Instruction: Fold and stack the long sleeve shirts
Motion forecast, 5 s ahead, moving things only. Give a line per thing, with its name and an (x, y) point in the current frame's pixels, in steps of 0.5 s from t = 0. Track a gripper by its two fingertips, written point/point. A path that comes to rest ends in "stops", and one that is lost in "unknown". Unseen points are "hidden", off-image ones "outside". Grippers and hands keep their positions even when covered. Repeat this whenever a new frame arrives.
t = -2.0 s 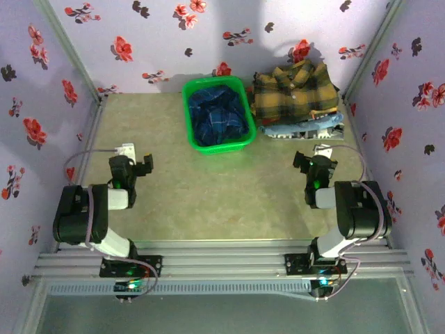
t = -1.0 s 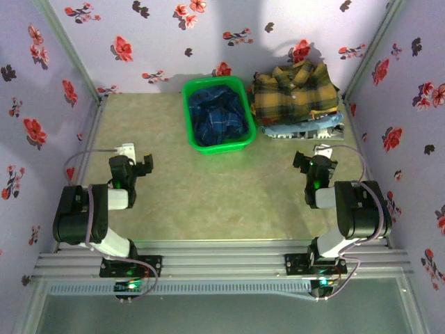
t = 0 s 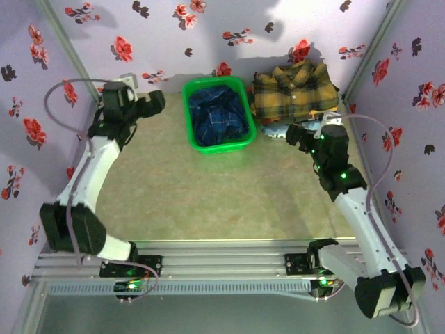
green plastic basket: (218, 114) (218, 114) (218, 114) (214, 128) (207, 139) (193, 137) (173, 129) (154, 124) (136, 121) (121, 122) (115, 124)
blue plaid shirt: (218, 115) (218, 115) (218, 115) (211, 131) (204, 141) (207, 128) (218, 105) (235, 102) (263, 131) (250, 158) (234, 183)
robot's left gripper: (135, 102)/(159, 96) (177, 127)/(188, 121) (187, 129)/(191, 128) (182, 142)/(185, 141) (175, 159)/(177, 158) (164, 157)/(166, 156) (148, 148)/(150, 147) (118, 136)/(121, 135) (103, 133)/(106, 133) (74, 132)/(91, 133) (117, 116)/(140, 115)
robot's right gripper: (295, 126)/(321, 133) (239, 125)/(264, 127) (221, 118)/(244, 122) (208, 128)/(231, 130) (213, 146)/(216, 146) (209, 104)/(211, 104) (225, 73)/(226, 74) (273, 62)/(275, 63) (272, 87)/(274, 88) (243, 128)/(244, 129) (228, 137)/(244, 140)

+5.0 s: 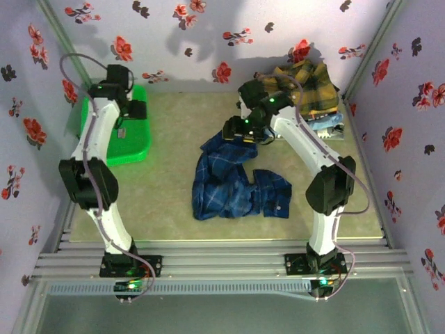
green plastic basket: (115, 124) (108, 115) stops
blue plaid shirt: (234, 183) (229, 185) (229, 184) (229, 184) (230, 183) (230, 182) (230, 181) (229, 182) (225, 181) (220, 181) (213, 181)
robot's left gripper: (116, 116)/(139, 115) (136, 154)/(154, 146) (140, 158)/(158, 148) (183, 177)/(199, 173) (189, 195)/(205, 195) (200, 189)/(201, 189) (198, 174)/(208, 175) (200, 184)/(213, 187) (201, 180)/(202, 180) (157, 153)/(158, 153) (146, 149)/(147, 149)
robot's right gripper: (228, 137)/(244, 139) (236, 171)/(252, 171) (245, 187)/(262, 187) (247, 199)/(263, 201) (240, 204)/(255, 210) (246, 203)/(247, 203) (250, 195)/(251, 195) (251, 201)/(252, 201) (251, 202)/(252, 202) (254, 199)/(255, 199) (254, 185)/(255, 185)

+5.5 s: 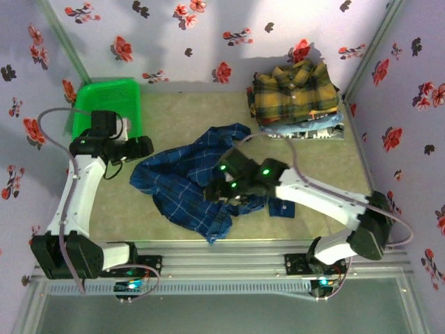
blue plaid shirt: (207, 182) (207, 182) (206, 182) (203, 184) (196, 185) (196, 186) (195, 186) (195, 186) (195, 186) (200, 187) (212, 186)
robot's left gripper: (129, 155)/(149, 148) (155, 218)/(173, 207) (166, 216)/(180, 204) (147, 194)/(147, 193) (128, 184)/(129, 183) (122, 180)/(127, 176) (120, 198)/(140, 183) (141, 202)/(160, 189) (151, 195)/(168, 182) (148, 192)/(166, 180) (141, 182)/(159, 171)
robot's right gripper: (209, 198)/(226, 201) (265, 189)/(284, 194) (265, 190)/(283, 194) (281, 196)/(299, 203) (298, 199)/(298, 200) (346, 198)/(346, 198) (298, 194)/(314, 207) (245, 158)/(259, 162) (233, 175)/(245, 175) (262, 182)/(262, 183) (302, 193)/(303, 193)

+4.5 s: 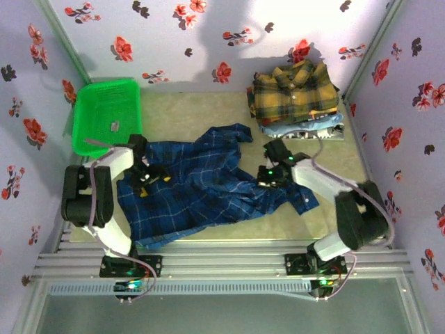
blue plaid shirt: (200, 187) (212, 186) (212, 186) (213, 186) (213, 185) (214, 185) (209, 185) (209, 184) (213, 177) (217, 170) (216, 169)
robot's left gripper: (148, 192)/(166, 180) (142, 182)/(159, 171) (163, 152)/(179, 143) (167, 167)/(178, 161) (165, 167)/(175, 161) (163, 167)/(172, 161) (156, 168)/(172, 158) (158, 169)/(174, 159) (158, 178)/(175, 168) (152, 167)/(170, 156) (142, 165)/(163, 152)
robot's right gripper: (261, 183)/(261, 183) (302, 193)/(303, 193) (268, 154)/(281, 159) (274, 174)/(287, 178) (279, 186)/(282, 187) (308, 166)/(308, 166) (284, 164)/(299, 173) (225, 130)/(240, 133) (231, 132)/(231, 132) (222, 83)/(229, 85) (233, 132)/(248, 135)

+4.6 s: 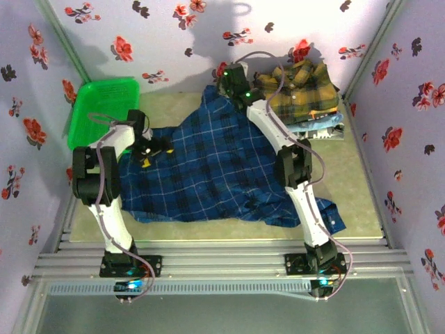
robot's left gripper: (151, 162)/(169, 152) (143, 177)/(164, 165) (147, 192)/(169, 182) (162, 158)/(182, 150) (132, 190)/(153, 176) (143, 198)/(148, 193) (139, 220)/(142, 215) (132, 221)/(140, 206) (143, 206)/(145, 200) (141, 221)/(141, 221) (127, 207)/(137, 189)
robot's right gripper: (222, 83)/(234, 86) (235, 154)/(249, 156) (267, 187)/(278, 193) (281, 183)/(289, 190) (282, 183)/(292, 192) (270, 180)/(282, 187) (268, 181)/(280, 188) (263, 169)/(276, 175) (257, 171)/(270, 177) (260, 158)/(272, 163) (263, 156)/(274, 162)

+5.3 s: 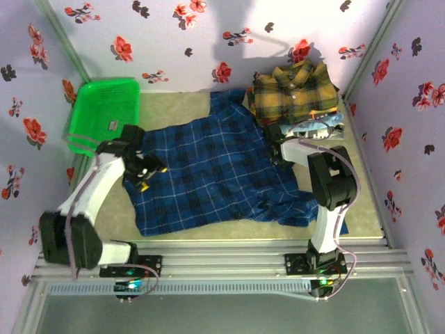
blue plaid shirt: (218, 175) (220, 175) (220, 170) (220, 170) (220, 165) (221, 165) (220, 166) (218, 167) (218, 168) stops
robot's left gripper: (148, 185)/(162, 171) (155, 183)/(170, 171) (153, 172)/(168, 159) (152, 172)/(168, 159) (146, 173)/(162, 160) (134, 160)/(150, 141) (136, 185)/(152, 165) (139, 199)/(154, 179) (142, 210)/(158, 190) (139, 212)/(155, 192) (129, 217)/(146, 196)
robot's right gripper: (275, 154)/(284, 162) (281, 155)/(293, 165) (291, 175)/(304, 183) (282, 175)/(283, 175) (273, 141)/(282, 144) (287, 161)/(305, 168) (311, 192)/(325, 204) (306, 188)/(306, 189) (287, 217)/(291, 219) (286, 239)/(291, 241) (294, 205)/(309, 213)

